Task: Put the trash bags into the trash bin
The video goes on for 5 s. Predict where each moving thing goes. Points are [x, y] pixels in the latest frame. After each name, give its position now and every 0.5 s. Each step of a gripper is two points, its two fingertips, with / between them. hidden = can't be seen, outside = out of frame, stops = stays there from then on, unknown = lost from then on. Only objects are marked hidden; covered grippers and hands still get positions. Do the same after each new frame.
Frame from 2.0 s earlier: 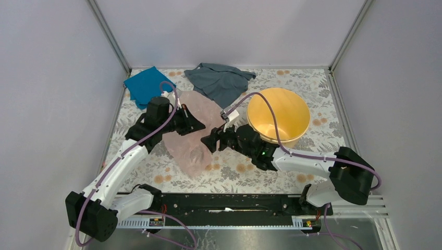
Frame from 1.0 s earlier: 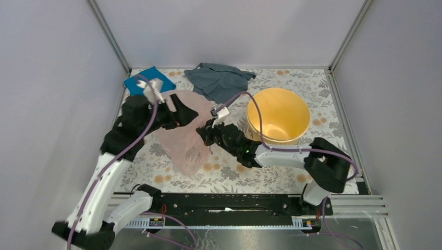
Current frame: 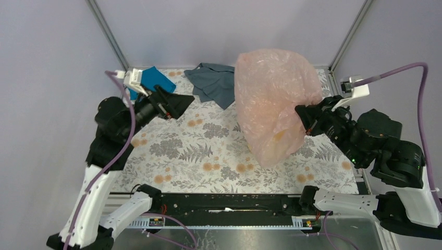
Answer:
pink plastic trash bag: [276, 104] [271, 112] [284, 112] [288, 119] [278, 122] [257, 122] [245, 121] [240, 127] stops
yellow trash bin: [276, 124] [276, 124] [276, 124] [276, 124] [271, 124] [247, 124] [236, 124] stops
robot's left gripper: [180, 94]/[194, 95] [215, 78]/[225, 81] [252, 73]/[268, 79] [264, 96]/[277, 102] [259, 111]/[270, 115] [233, 120]/[248, 124] [211, 111]/[231, 118] [227, 47]/[244, 49] [262, 101]/[269, 107] [233, 107]/[239, 109] [223, 110]/[239, 111]
robot's right gripper: [295, 105]/[295, 105] [286, 108]/[286, 108] [305, 111]/[305, 111] [294, 113]/[294, 113] [277, 105]/[277, 105] [260, 110]/[260, 110] [243, 123]/[243, 123] [234, 132]/[234, 132] [234, 128]/[234, 128] [240, 112]/[240, 112] [239, 101]/[239, 101]

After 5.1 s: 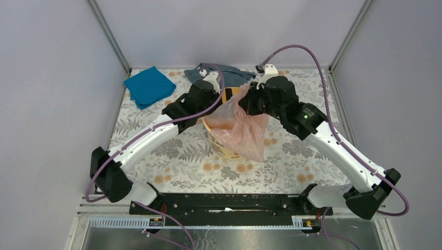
pink plastic trash bag: [240, 126] [242, 128] [241, 125] [240, 121] [236, 118] [231, 111] [225, 107] [230, 108] [229, 106] [225, 105] [227, 109]
robot's left gripper: [222, 109]/[238, 109] [204, 103]/[224, 103] [218, 106]/[232, 110] [229, 112]/[232, 112] [212, 108]/[212, 108] [202, 106]/[202, 106] [210, 97]/[210, 97] [210, 99]/[210, 99] [211, 99]/[211, 99] [212, 98]/[212, 98] [209, 108]/[209, 108]
robot's right gripper: [240, 102]/[240, 102] [241, 105]/[241, 105] [230, 102]/[230, 102] [223, 99]/[226, 100] [234, 111]/[253, 106] [246, 112]/[265, 107] [235, 106]/[237, 105] [242, 104]/[263, 102] [232, 136]/[240, 131] [224, 130]/[231, 128] [236, 116]/[255, 109]

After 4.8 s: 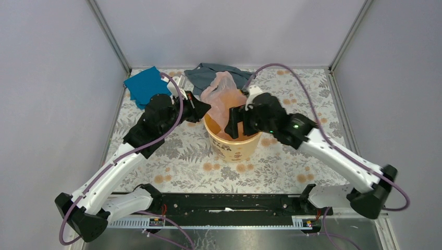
pink plastic trash bag: [227, 108] [229, 111] [230, 113] [229, 113] [229, 114] [227, 115] [229, 115] [231, 115] stops
robot's left gripper: [210, 105]/[210, 105] [209, 112]/[209, 112] [198, 111]/[214, 112] [208, 85]/[226, 86] [207, 93]/[209, 93] [202, 94]/[203, 94] [196, 97]/[205, 97] [200, 109]/[202, 109] [190, 103]/[190, 103] [181, 110]/[181, 110] [183, 116]/[192, 116]
robot's right gripper: [225, 130]/[242, 124] [241, 105]/[260, 99] [247, 109]/[255, 105] [248, 102]/[248, 102] [248, 104]/[254, 101] [247, 111]/[264, 105] [254, 106]/[260, 104] [259, 97]/[259, 97] [278, 93]/[278, 93] [290, 113]/[290, 113] [269, 123]/[292, 122]

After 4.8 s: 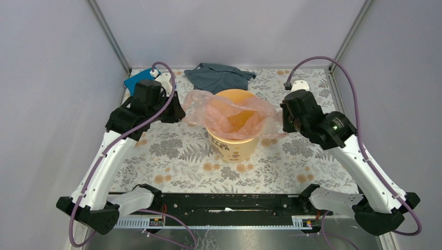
robot's left gripper: [182, 113]/[185, 114] [184, 116]/[191, 115] [181, 118]/[197, 116] [194, 119]/[206, 114] [193, 114]/[193, 114] [189, 130]/[189, 130] [193, 139]/[193, 139] [190, 136]/[199, 133] [175, 124]/[192, 125] [188, 115]/[201, 119] [199, 103]/[201, 103]
robot's right gripper: [284, 120]/[287, 120] [272, 125]/[293, 128] [262, 124]/[266, 126] [262, 123]/[263, 123] [270, 128]/[270, 128] [275, 138]/[275, 138] [272, 140]/[273, 140] [266, 136]/[280, 137] [272, 135]/[292, 131] [267, 124]/[277, 120] [266, 109]/[266, 109]

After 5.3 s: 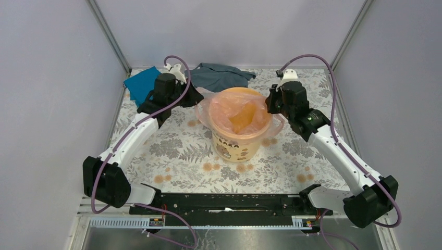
robot's left gripper: [201, 97]/[203, 97] [201, 94]/[202, 93] [206, 99]/[206, 99] [205, 113]/[205, 113] [203, 122]/[203, 122] [206, 128]/[206, 128] [205, 131]/[206, 131] [204, 132]/[204, 131] [203, 135]/[205, 134] stops
robot's right gripper: [267, 100]/[267, 100] [268, 95]/[268, 95] [264, 91]/[264, 91] [264, 100]/[265, 100] [266, 103]/[266, 103] [262, 111]/[262, 111] [263, 117]/[264, 117] [263, 119]/[267, 119] [279, 96]/[301, 100] [225, 114]/[244, 107] [227, 133]/[244, 126]

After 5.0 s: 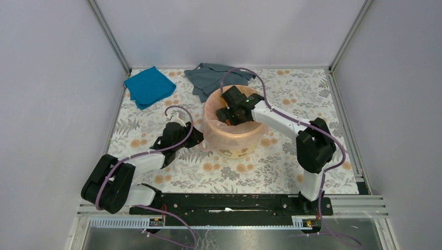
pink plastic trash bag: [235, 119] [235, 120] [234, 120] [234, 120] [234, 120] [236, 121] [265, 135] [284, 144] [290, 148] [293, 149] [294, 150]
yellow trash bin: [235, 122] [235, 121] [235, 121] [235, 121] [235, 121] [237, 122] [266, 136] [285, 146] [291, 149] [294, 150] [295, 151]
robot's left gripper: [201, 137]/[205, 135] [200, 137]/[206, 135] [196, 138]/[207, 134] [189, 140]/[201, 134] [181, 126]/[193, 117] [206, 121]/[214, 111] [236, 131]/[244, 123] [261, 135]/[269, 125] [277, 131]/[285, 121] [245, 118]/[256, 109] [216, 134]/[229, 134]
robot's right gripper: [227, 132]/[244, 124] [228, 137]/[245, 131] [226, 138]/[243, 132] [226, 125]/[245, 120] [224, 108]/[243, 104] [250, 108]/[269, 101] [259, 117]/[278, 110] [270, 121]/[289, 113] [269, 123]/[288, 115] [269, 122]/[289, 115] [273, 118]/[294, 111]

